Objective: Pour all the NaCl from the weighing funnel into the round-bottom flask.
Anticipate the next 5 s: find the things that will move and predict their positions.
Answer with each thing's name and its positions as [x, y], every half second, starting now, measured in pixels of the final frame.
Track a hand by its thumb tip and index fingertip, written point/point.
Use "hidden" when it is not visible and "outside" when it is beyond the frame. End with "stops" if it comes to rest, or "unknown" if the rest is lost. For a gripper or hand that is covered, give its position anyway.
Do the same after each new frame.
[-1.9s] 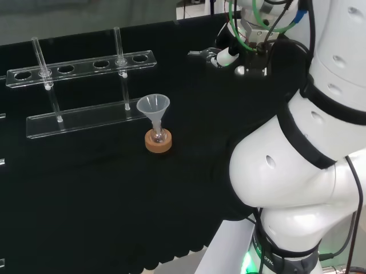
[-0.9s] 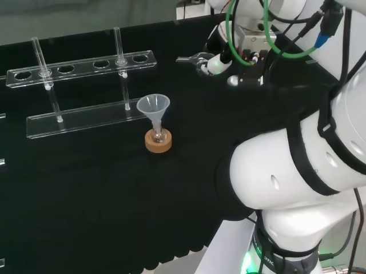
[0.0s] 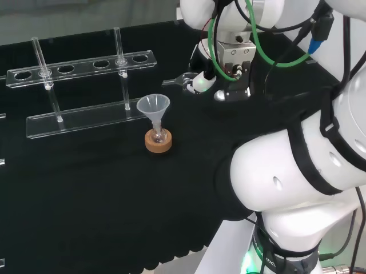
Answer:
glass weighing funnel: [182, 81] [181, 86] [180, 87] [179, 88] [179, 88] [178, 88] [177, 87] stops
five-fingered robot hand: [190, 88]/[191, 73] [188, 94]/[189, 79] [187, 95]/[187, 80] [186, 95]/[185, 80] [185, 94]/[184, 80] [183, 94]/[183, 79] [182, 94]/[181, 79] [181, 94]/[180, 79] stops

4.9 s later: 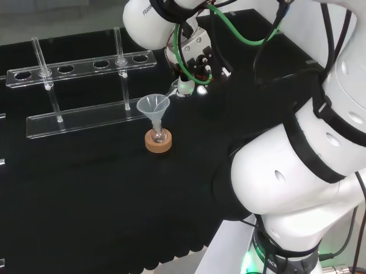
five-fingered robot hand: [180, 94]/[178, 79] [179, 94]/[177, 79] [179, 94]/[177, 79] [179, 94]/[177, 79] [179, 94]/[176, 79] [178, 93]/[175, 78] [177, 93]/[175, 78] [177, 92]/[174, 78] [176, 92]/[173, 77] [175, 92]/[171, 77] [173, 92]/[170, 77]

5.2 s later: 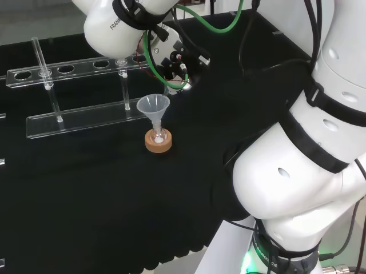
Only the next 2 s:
glass weighing funnel: [168, 86] [169, 85] [170, 82] [173, 79] [174, 76]
five-fingered robot hand: [173, 92]/[169, 77] [174, 90]/[171, 76] [176, 88]/[173, 74] [178, 85]/[177, 70] [180, 82]/[180, 68]

